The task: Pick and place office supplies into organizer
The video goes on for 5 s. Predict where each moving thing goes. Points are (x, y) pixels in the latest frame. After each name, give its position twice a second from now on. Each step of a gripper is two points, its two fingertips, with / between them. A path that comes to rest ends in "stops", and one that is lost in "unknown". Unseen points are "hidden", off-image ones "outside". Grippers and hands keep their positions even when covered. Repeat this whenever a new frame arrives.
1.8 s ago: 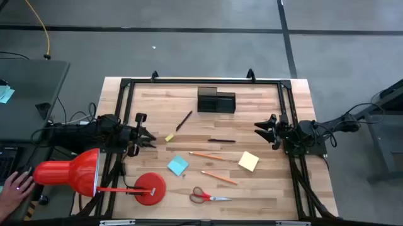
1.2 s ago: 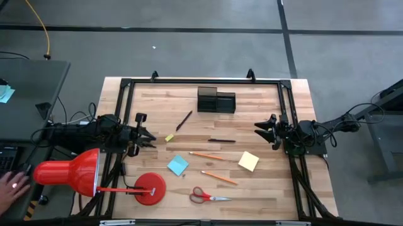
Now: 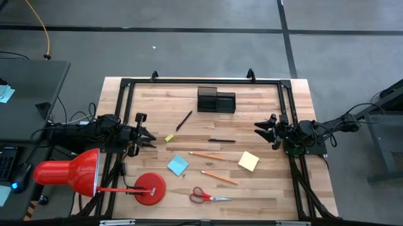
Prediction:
robot's left gripper: (156, 140)/(156, 140) (156, 140)/(156, 140) (157, 138)/(157, 138) (152, 129)/(152, 129) (149, 118)/(149, 118) (151, 112)/(151, 112) (150, 109)/(150, 110) (150, 110)/(150, 110) (152, 110)/(152, 110) (162, 131)/(162, 131) (167, 138)/(167, 138)
robot's right gripper: (254, 130)/(254, 124) (254, 130)/(254, 125) (254, 129)/(255, 122) (264, 108)/(262, 109) (263, 108)/(261, 111) (261, 113)/(257, 116) (245, 114)/(245, 115) (211, 136)/(214, 131) (201, 169)/(201, 162) (191, 155)/(192, 149) (219, 128)/(217, 125)

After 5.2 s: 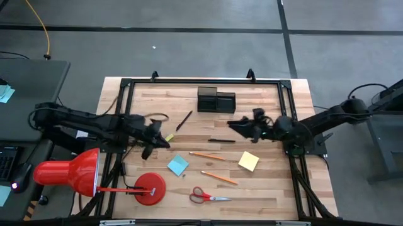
robot's left gripper: (170, 148)/(170, 149) (183, 168)/(183, 168) (178, 175)/(178, 179) (180, 177)/(181, 182) (181, 174)/(182, 178) (182, 174)/(183, 178) (183, 176)/(184, 178) (188, 177)/(188, 177) (205, 161)/(205, 161) (207, 120)/(207, 120) (203, 105)/(203, 105)
robot's right gripper: (230, 125)/(228, 123) (254, 123)/(250, 121) (256, 125)/(252, 123) (255, 127)/(251, 124) (255, 127)/(251, 125) (254, 127)/(251, 125) (253, 129)/(250, 127) (253, 129)/(249, 127) (253, 129)/(249, 127) (253, 129)/(249, 127) (251, 125)/(249, 123)

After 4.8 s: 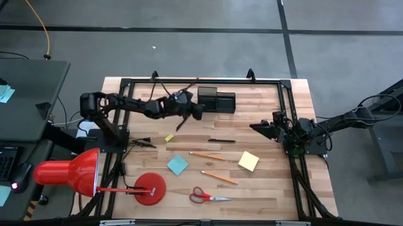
robot's left gripper: (203, 106)/(203, 106) (208, 104)/(208, 104) (211, 104)/(211, 104) (208, 103)/(208, 103) (209, 108)/(211, 110) (199, 129)/(199, 130) (177, 140)/(177, 145) (171, 145)/(173, 150) stops

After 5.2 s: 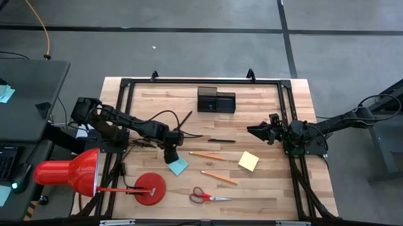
robot's left gripper: (172, 147)/(173, 151) (172, 148)/(173, 152) (172, 149)/(172, 149) (182, 143)/(182, 143) (197, 106)/(197, 106) (206, 102)/(206, 102) (207, 107)/(207, 107) (210, 103)/(212, 106) (210, 94)/(211, 96) (191, 109)/(191, 112) (194, 125)/(193, 128)
robot's right gripper: (247, 130)/(246, 128) (247, 130)/(246, 128) (247, 130)/(246, 128) (247, 130)/(246, 127) (247, 129)/(246, 127) (247, 129)/(246, 127) (247, 129)/(246, 128) (247, 129)/(246, 128) (247, 131)/(246, 130) (248, 135)/(246, 133) (239, 129)/(242, 125)

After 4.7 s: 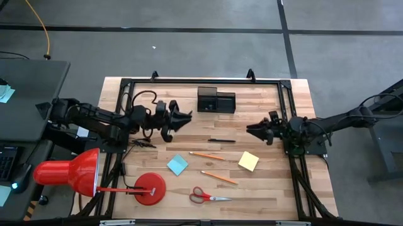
robot's left gripper: (192, 118)/(192, 121) (193, 131)/(192, 133) (190, 142)/(189, 144) (189, 143)/(188, 146) (190, 143)/(189, 145) (186, 159)/(184, 161) stops
robot's right gripper: (246, 130)/(246, 126) (232, 133)/(235, 130) (221, 146)/(224, 143) (220, 166)/(223, 163) (212, 180)/(215, 178) (197, 190)/(200, 186) (198, 188)/(202, 183) (198, 188)/(202, 182) (197, 183)/(200, 176) (198, 188)/(201, 181) (198, 190)/(201, 183)

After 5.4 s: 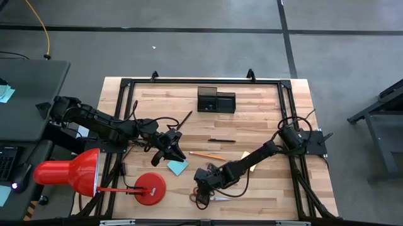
red-handled scissors: (206, 196) (207, 193) (207, 189) (206, 185) (203, 184) (203, 185) (203, 185) (203, 186) (203, 186) (202, 185) (203, 181)
robot's left gripper: (185, 159)/(183, 162) (185, 159)/(183, 162) (185, 160)/(183, 162) (183, 163)/(180, 165) (180, 130)/(178, 133) (165, 120)/(164, 123) stops
robot's right gripper: (197, 191)/(200, 184) (201, 186)/(201, 186) (200, 184)/(200, 184) (196, 176)/(196, 176) (193, 171)/(193, 171) (192, 176)/(193, 173) (193, 179)/(195, 171) (192, 179)/(194, 171) (192, 181)/(194, 173) (195, 181)/(196, 175) (194, 175)/(194, 175)

